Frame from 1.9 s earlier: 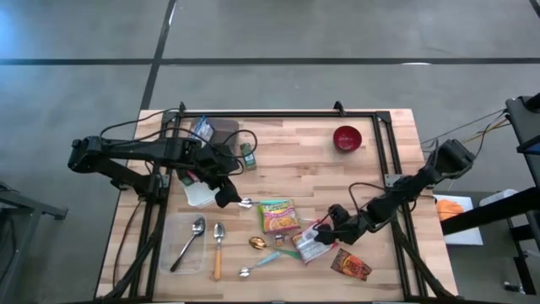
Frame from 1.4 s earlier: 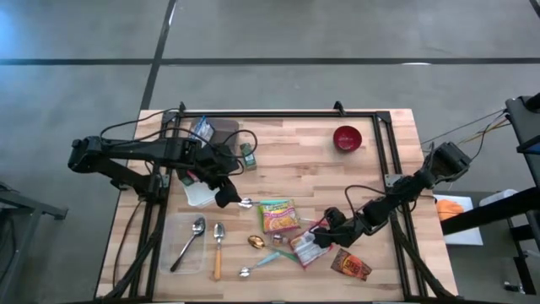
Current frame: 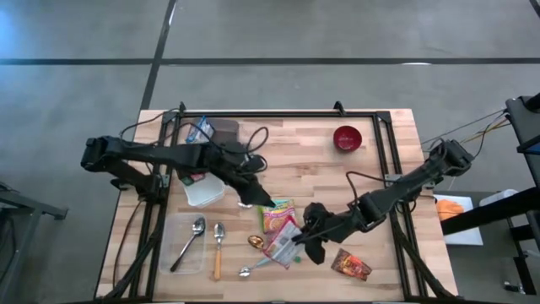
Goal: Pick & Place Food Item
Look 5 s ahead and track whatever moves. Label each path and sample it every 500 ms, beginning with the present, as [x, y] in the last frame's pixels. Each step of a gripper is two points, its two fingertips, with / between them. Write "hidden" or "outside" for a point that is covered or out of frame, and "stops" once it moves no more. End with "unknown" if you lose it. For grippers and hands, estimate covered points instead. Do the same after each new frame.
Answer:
red and white noodle packet: [285, 242] [278, 237] [272, 231] [271, 233] [270, 231] [266, 221] [258, 207] [243, 183] [222, 147] [206, 130] [208, 133]
robot's left gripper: [270, 199]/[274, 206] [281, 207]/[285, 215] [284, 213]/[285, 218] [284, 217]/[284, 217] [283, 216]/[283, 216] [277, 213]/[277, 213] [267, 202]/[267, 202] [250, 171]/[250, 171] [229, 133]/[229, 133] [214, 114]/[214, 114] [218, 119]/[218, 119]
robot's right gripper: [292, 239]/[293, 237] [285, 227]/[285, 225] [283, 227]/[283, 225] [282, 228]/[282, 225] [281, 230]/[282, 225] [278, 234]/[281, 220] [275, 232]/[277, 213] [274, 230]/[276, 211] [275, 231]/[276, 211] stops

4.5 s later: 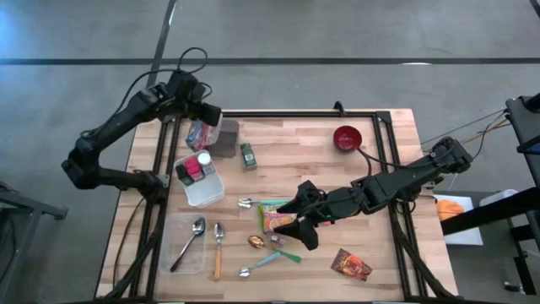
robot's left gripper: [214, 114]/[214, 114] [218, 119]/[218, 119] [216, 121]/[216, 121] [214, 123]/[214, 123] [207, 121]/[213, 123] [200, 118]/[208, 122] [202, 115]/[210, 119] [212, 116]/[219, 119] [223, 144]/[228, 150] [229, 170]/[232, 178] [231, 185]/[233, 193]
robot's right gripper: [274, 230]/[277, 213] [275, 232]/[278, 215] [275, 233]/[278, 216] [276, 233]/[278, 217] [276, 233]/[278, 217] [276, 234]/[278, 217] [276, 234]/[279, 218] [274, 219]/[282, 208] [286, 213]/[299, 206] [290, 220]/[304, 216] [294, 223]/[307, 222]

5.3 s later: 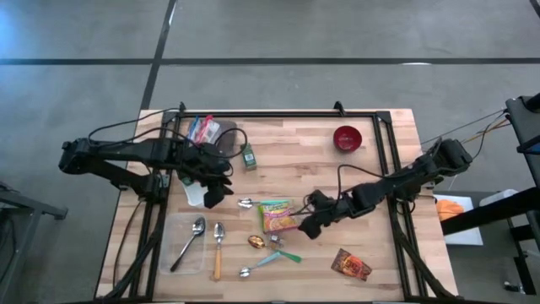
orange-handled spoon: [304, 220] [304, 220] hidden [307, 219] [312, 214] [298, 194] [277, 159] [263, 160] [261, 161] [258, 164] [241, 172]
robot's left gripper: [231, 185]/[233, 193] [230, 185]/[232, 194] [230, 186]/[231, 195] [229, 186]/[231, 195] [229, 184]/[231, 193] [247, 170]/[249, 177] [258, 169]/[259, 176] [263, 170]/[264, 177] [264, 177]/[264, 178] [262, 180]/[262, 180] [248, 179]/[248, 179]
robot's right gripper: [298, 229]/[308, 220] [308, 226]/[311, 216] [307, 225]/[308, 220] [307, 222]/[307, 222] [320, 218]/[320, 218] [293, 191]/[293, 191] [275, 159]/[275, 159] [262, 159]/[262, 159] [259, 161]/[259, 161] [256, 166]/[256, 166] [250, 174]/[257, 168]

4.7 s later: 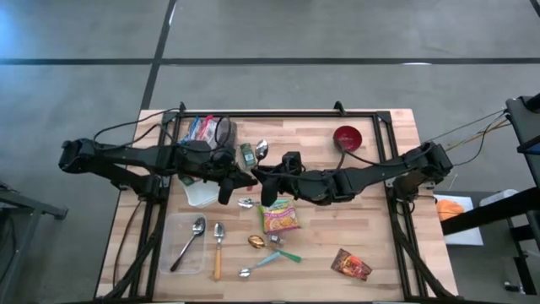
orange-handled spoon: [256, 165] [232, 176] [205, 195] [187, 220] [179, 238] [176, 241] [173, 243] stops
robot's left gripper: [257, 181]/[257, 181] [237, 182]/[237, 182] [202, 207]/[202, 207] [189, 231]/[189, 231] [176, 248]/[176, 248] [178, 251]/[178, 251] [182, 250]/[182, 250] [181, 248]/[184, 251] [178, 249]/[184, 255] [181, 247]/[187, 252] [195, 240]/[199, 245]
robot's right gripper: [252, 171]/[255, 169] [251, 176]/[260, 169] [257, 183]/[265, 175] [261, 183]/[270, 174] [264, 187]/[272, 177] [264, 187]/[273, 178] [264, 185]/[273, 176] [264, 185]/[273, 177] [265, 186]/[274, 177] [265, 193]/[272, 183] [265, 191]/[274, 184]

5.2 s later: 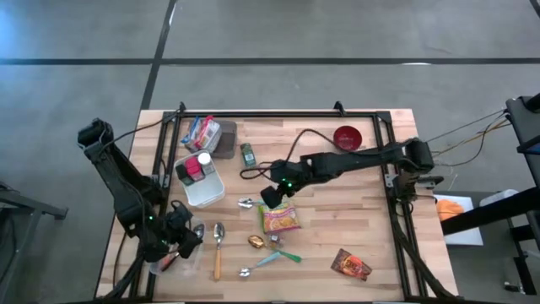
green and pink noodle packet: [279, 216] [279, 216] [279, 216] [277, 216] [275, 215] [274, 215] [274, 214] [271, 213] [265, 211] stops
robot's left gripper: [198, 236]/[202, 242] [204, 232]/[207, 238] [207, 219]/[209, 226] stops
robot's right gripper: [266, 199]/[275, 193] [289, 215]/[300, 209] [294, 233]/[306, 227] [298, 236]/[310, 231] [293, 229]/[303, 229] [291, 218]/[298, 220] [285, 219]/[292, 221] [275, 219]/[282, 220] [270, 215]/[278, 215] [270, 211]/[278, 212] [264, 214]/[267, 214]

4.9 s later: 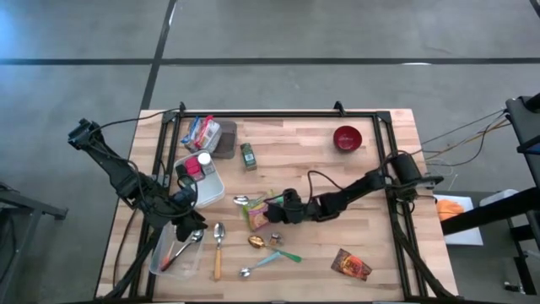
green and pink noodle packet: [262, 211] [260, 212] [235, 234] [232, 234] [229, 234] [227, 233] [228, 226] [227, 210] [222, 176] [219, 149] [221, 139]
robot's left gripper: [205, 220]/[208, 227] [205, 222]/[207, 229] [218, 208]/[221, 214] [232, 208]/[231, 216] [236, 211]/[235, 215] [235, 215]/[235, 215] [233, 214]/[233, 214] [226, 196]/[226, 196] [220, 162]/[220, 162] [216, 126]/[216, 126] [224, 123]/[224, 123]
robot's right gripper: [264, 214]/[269, 214] [262, 215]/[264, 214] [245, 234]/[245, 232] [238, 233]/[239, 231] [237, 233]/[237, 231] [236, 234]/[236, 232] [235, 238]/[237, 229] [234, 228]/[238, 217] [238, 232]/[243, 220] [245, 252]/[249, 239] [250, 260]/[252, 245]

